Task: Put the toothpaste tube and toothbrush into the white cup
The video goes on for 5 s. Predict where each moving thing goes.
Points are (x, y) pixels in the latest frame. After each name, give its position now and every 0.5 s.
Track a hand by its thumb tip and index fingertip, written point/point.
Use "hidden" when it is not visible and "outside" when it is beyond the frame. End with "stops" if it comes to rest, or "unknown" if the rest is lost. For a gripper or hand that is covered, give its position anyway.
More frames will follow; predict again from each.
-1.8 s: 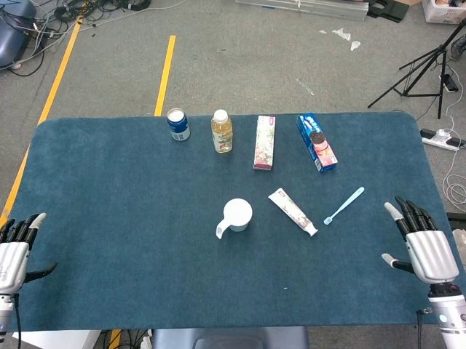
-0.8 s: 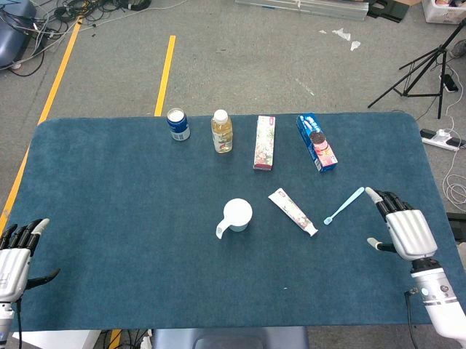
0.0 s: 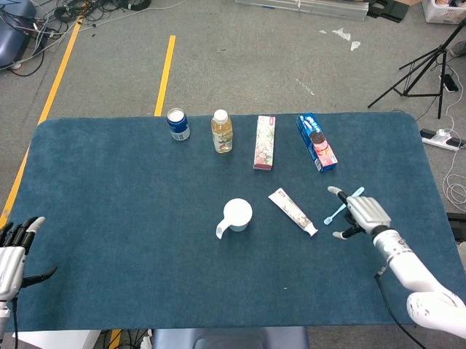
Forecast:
white cup with handle: (236, 217) (236, 217) (236, 217) (236, 217) (236, 217) (236, 214) (241, 212) (259, 223) (278, 236) (285, 250) (287, 258)
left robot hand: (57, 267)/(44, 217) (55, 266)/(42, 217) (29, 269)/(18, 223) (8, 272)/(0, 229) (6, 273)/(0, 231) (7, 273)/(0, 233) (8, 273)/(0, 236) (12, 274)/(1, 244) (17, 275)/(5, 248) stops
right robot hand: (334, 233)/(329, 188) (310, 217)/(299, 177) (281, 220)/(265, 190) (256, 223)/(237, 202) (251, 225)/(236, 209) (249, 223)/(238, 212) (255, 223)/(245, 213) (273, 234)/(264, 227) (292, 249)/(287, 243) (299, 264)/(294, 258) (302, 271)/(295, 263)

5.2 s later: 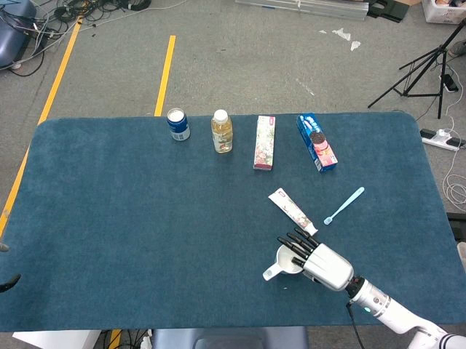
floral toothpaste tube: (293, 211) (293, 211) (293, 211) (293, 211) (293, 211) (293, 211) (293, 211) (298, 208) (308, 196) stops
light blue toothbrush: (345, 205) (345, 205) (345, 205) (345, 205) (345, 205) (345, 205) (345, 205) (345, 205) (364, 191) stops
right robot hand: (304, 272)/(296, 262) (310, 275)/(289, 254) (320, 258)/(298, 227) (329, 225)/(311, 197) (318, 213)/(302, 193) (307, 224)/(292, 210) (308, 234)/(293, 224) (318, 233)/(304, 222) (337, 213)/(328, 201) (336, 215)/(323, 199) (336, 204)/(327, 179)

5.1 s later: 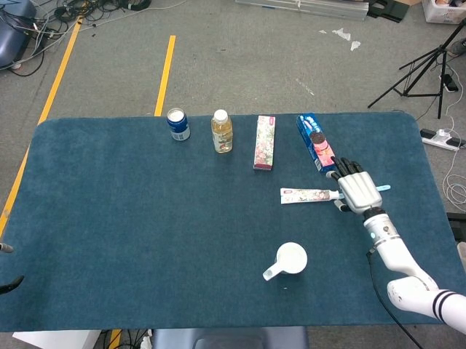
floral toothpaste tube: (308, 196) (308, 196) (308, 195) (308, 195) (308, 194) (308, 194) (308, 195) (310, 195) (318, 199) (330, 206) (329, 228)
right robot hand: (336, 202)/(328, 175) (333, 198)/(323, 172) (328, 199)/(320, 177) (327, 200)/(320, 179) (327, 201)/(321, 180) (325, 201)/(319, 181) (325, 201)/(321, 185) (325, 199)/(322, 185) (330, 205)/(327, 190) (338, 215)/(335, 198) (338, 236)/(334, 221)

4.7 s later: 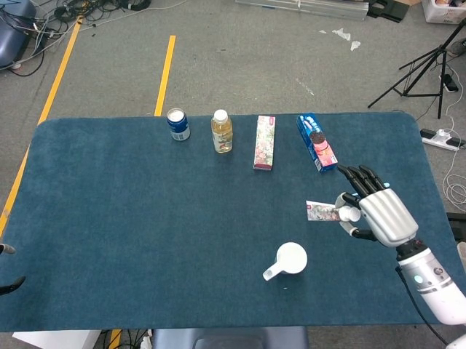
floral toothpaste tube: (333, 212) (327, 238) (320, 254) (312, 255) (303, 253) (298, 253) stops
right robot hand: (341, 222)/(338, 207) (336, 246)/(331, 231) (329, 261)/(323, 246) (319, 261)/(313, 246) (309, 258)/(304, 244) (304, 257)/(298, 244) (302, 258)/(295, 245) (301, 259)/(294, 247) (302, 261)/(290, 244) (302, 261)/(286, 242) (319, 239)/(305, 213)

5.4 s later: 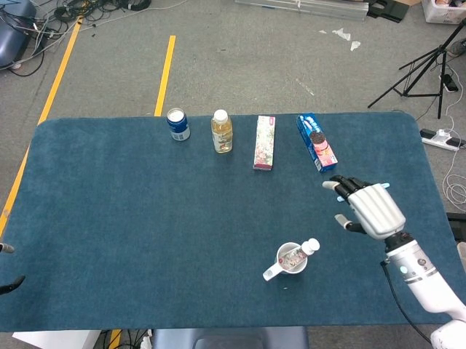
right robot hand: (336, 217)/(324, 185) (357, 195)/(351, 166) (367, 183)/(365, 159) (368, 183)/(366, 163) (360, 191)/(359, 178) (360, 194)/(359, 184) (359, 195)/(358, 186) (359, 197)/(359, 188) (360, 198)/(359, 190) stops

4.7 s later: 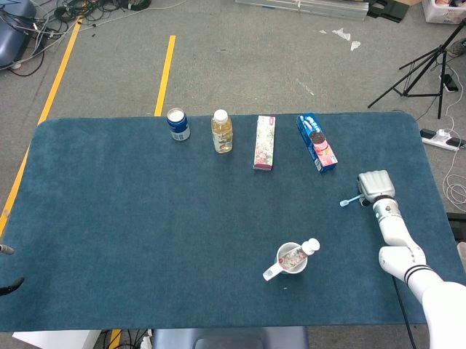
light blue toothbrush: (365, 194) (365, 196) (366, 196) (367, 196) (366, 194) (357, 189) (340, 197) (324, 219) (313, 238) (303, 249) (298, 252)
right robot hand: (360, 198)/(360, 193) (360, 199)/(360, 193) (361, 199)/(362, 193) (362, 199)/(363, 193) (360, 197)/(362, 191) (350, 192)/(354, 186) (331, 200)/(336, 194) (318, 222)/(320, 215) (309, 242)/(310, 234) (302, 254)/(301, 245) (299, 256)/(297, 248)

